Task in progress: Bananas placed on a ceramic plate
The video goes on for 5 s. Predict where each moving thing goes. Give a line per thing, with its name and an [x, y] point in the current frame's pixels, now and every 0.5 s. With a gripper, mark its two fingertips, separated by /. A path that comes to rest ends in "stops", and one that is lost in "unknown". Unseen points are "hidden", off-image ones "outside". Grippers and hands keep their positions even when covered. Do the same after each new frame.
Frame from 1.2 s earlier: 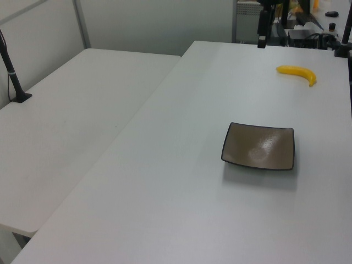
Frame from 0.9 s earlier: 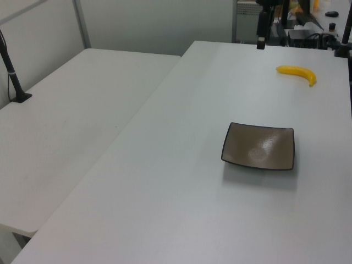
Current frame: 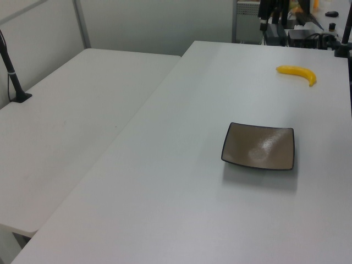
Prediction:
yellow banana: [299, 73] [299, 73] [299, 73] [299, 73] [299, 73] [299, 73] [299, 73] [298, 73] [298, 71] [295, 59] [284, 47]
gripper: [274, 25]/[263, 32] [292, 26]/[279, 31] [297, 32]/[288, 38] [303, 41]/[292, 47] [302, 53]/[292, 60] [301, 63]/[291, 70] [300, 67]/[291, 74] [297, 71]/[293, 74] [297, 72]/[294, 74] [294, 62]/[291, 64] [281, 47]/[279, 48]

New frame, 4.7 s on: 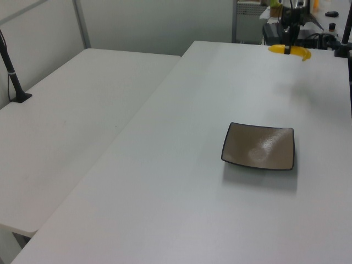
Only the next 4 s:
yellow banana: [291, 51] [279, 44] [273, 64] [262, 98] [257, 122] [260, 133] [261, 141] stops
gripper: [290, 53]/[287, 55] [276, 48]/[275, 49] [271, 70]/[270, 69] [261, 101]/[259, 102] [253, 126]/[251, 128] [258, 136]/[256, 138] [261, 130]/[254, 135] [262, 85]/[252, 92] [272, 42]/[262, 51]

